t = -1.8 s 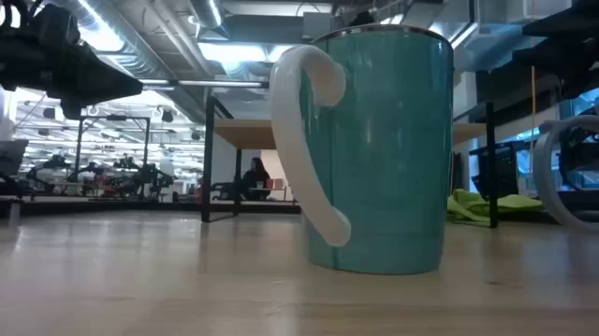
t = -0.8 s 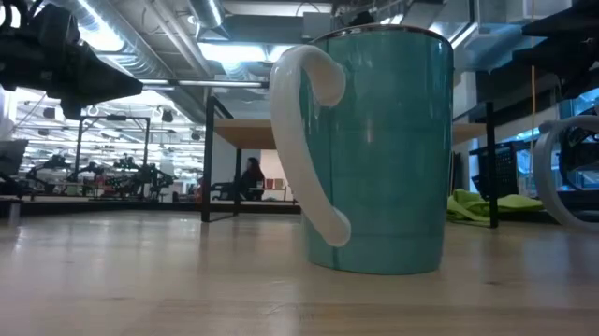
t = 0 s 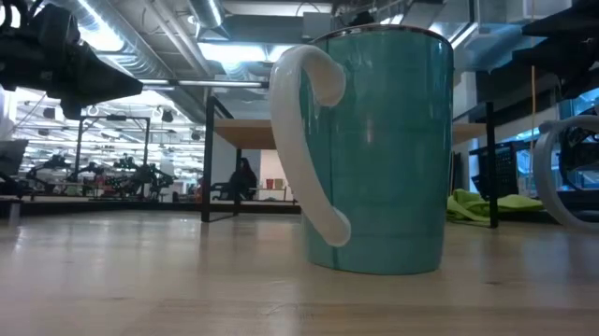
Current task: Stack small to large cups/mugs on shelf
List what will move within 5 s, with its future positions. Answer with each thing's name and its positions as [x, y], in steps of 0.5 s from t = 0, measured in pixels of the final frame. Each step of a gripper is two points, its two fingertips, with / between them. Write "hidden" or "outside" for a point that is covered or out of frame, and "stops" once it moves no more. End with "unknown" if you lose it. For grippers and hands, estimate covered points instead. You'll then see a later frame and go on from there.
robot's right gripper: [522, 15]/[512, 39] outside outside outside outside outside outside outside outside outside outside

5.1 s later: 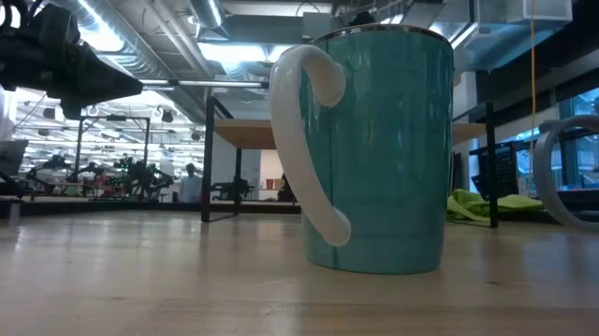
robot's right gripper: outside outside [540, 27]/outside outside outside outside [484, 36]/[557, 25] [567, 28]/[581, 36] outside outside/[595, 45] outside/[553, 90]

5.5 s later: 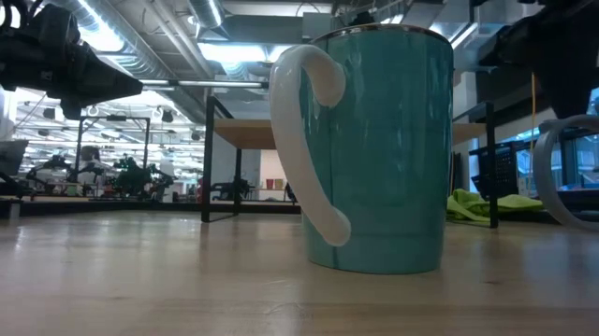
white mug: [594, 174] [594, 174] [591, 171] [570, 121] [554, 84] hidden hidden hidden hidden hidden hidden
robot's right gripper: outside/[575, 100] outside/[593, 119] outside [597, 101]/[596, 102] [502, 15]/[501, 17] [389, 30]/[390, 31] [369, 69]/[370, 69] [378, 80]/[380, 80] [364, 76]/[371, 80] [343, 58]/[350, 63] [330, 43]/[331, 44]

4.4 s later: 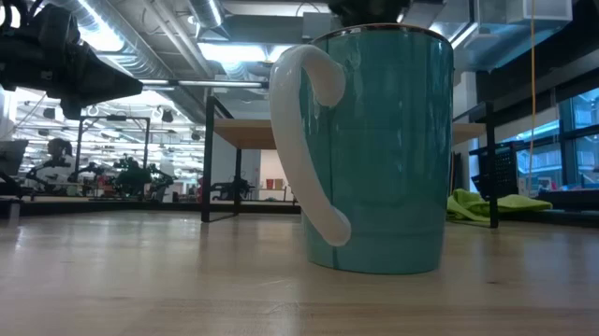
robot's left gripper: [141, 89]/[142, 86] [141, 89]/[142, 86] [141, 89]/[142, 86] [141, 89]/[142, 86] [141, 89]/[142, 86] [141, 89]/[142, 86] [141, 89]/[142, 86] [141, 89]/[142, 86] [141, 89]/[142, 86] [141, 88]/[142, 85] outside
robot's right gripper: [348, 61]/[355, 66] [332, 46]/[337, 51] [332, 32]/[333, 32] [339, 28]/[339, 28] [368, 49]/[383, 55] [343, 33]/[364, 46] [332, 18]/[341, 30] [340, 33]/[347, 47] [334, 36]/[345, 49] stops

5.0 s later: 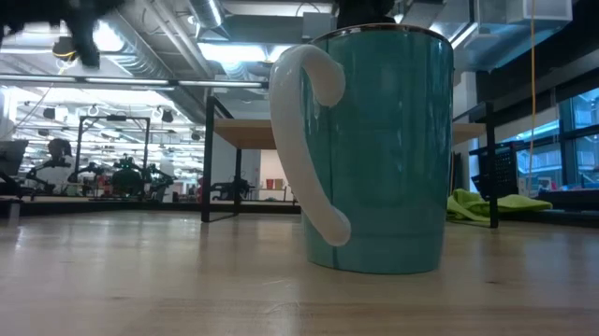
robot's left gripper: outside outside outside [308, 59]/[308, 59] [330, 87]/[330, 87] [336, 105]/[336, 105] [328, 112]/[328, 111] [316, 110]/[316, 110] [306, 113]/[306, 113] [327, 98]/[327, 98] [321, 103]/[321, 103]
robot's right gripper: [333, 37]/[346, 50] [342, 29]/[354, 36] outside outside/[413, 0] [393, 14]/[417, 20] [392, 13]/[417, 20] [393, 19]/[418, 24] [389, 40]/[415, 44] [390, 54]/[414, 57] stops

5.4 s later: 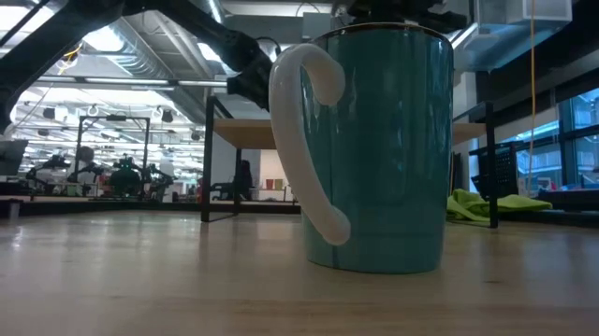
robot's left gripper: [307, 108]/[307, 108] [319, 108]/[319, 108] [315, 106]/[315, 106] [305, 108]/[305, 108] [295, 105]/[295, 105] [294, 88]/[294, 88] [290, 85]/[290, 85] [284, 83]/[284, 83] [285, 81]/[285, 81] [286, 81]/[286, 81] [288, 75]/[288, 75]
robot's right gripper: [382, 56]/[407, 62] [381, 67]/[407, 71] [377, 78]/[402, 82] [371, 83]/[395, 87] [363, 86]/[385, 91] [371, 81]/[394, 87] [355, 77]/[378, 84] [350, 79]/[373, 87] [357, 83]/[379, 90] [342, 70]/[365, 81] [340, 71]/[362, 82]

